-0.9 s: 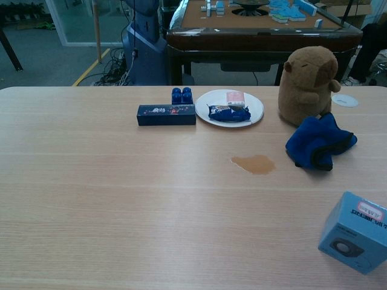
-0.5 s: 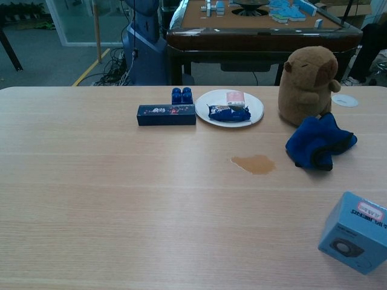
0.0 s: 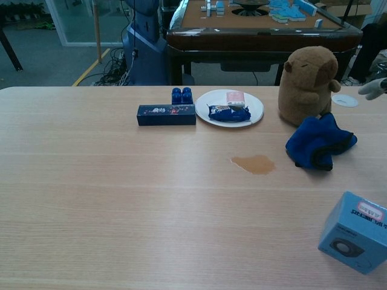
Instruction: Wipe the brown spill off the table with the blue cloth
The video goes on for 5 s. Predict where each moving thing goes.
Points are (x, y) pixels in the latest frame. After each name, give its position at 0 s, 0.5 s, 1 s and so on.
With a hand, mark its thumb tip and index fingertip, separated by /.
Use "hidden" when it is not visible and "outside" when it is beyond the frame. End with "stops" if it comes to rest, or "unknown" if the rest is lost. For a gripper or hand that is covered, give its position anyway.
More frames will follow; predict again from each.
blue cloth with black trim: (319, 143) (319, 143) (318, 144) (293, 137) (246, 152) (245, 160) (286, 154) (296, 151) (265, 161) (261, 166) (305, 153)
right robot hand: (386, 137)/(360, 92) (334, 151)/(311, 106) (325, 153)/(307, 126) (296, 120)/(284, 103) (262, 131)/(248, 113) (270, 146)/(257, 130) (313, 139)/(299, 124) (317, 143)/(302, 129) (281, 156)/(266, 141) (288, 155)/(274, 140) (339, 137)/(325, 122)

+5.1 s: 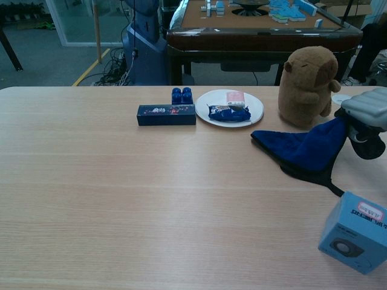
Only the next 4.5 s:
blue cloth with black trim: (316, 150) (288, 158) (243, 171) (213, 171) (223, 138) (272, 105) (329, 98) (345, 119) (341, 144) (339, 153)
right robot hand: (351, 133)/(337, 118) (305, 152)/(291, 137) (260, 162)/(245, 147) (233, 152)/(216, 136) (244, 113)/(223, 92) (295, 77)/(273, 53) (355, 70)/(335, 49) (376, 90)/(355, 61) (379, 111)/(352, 65) outside

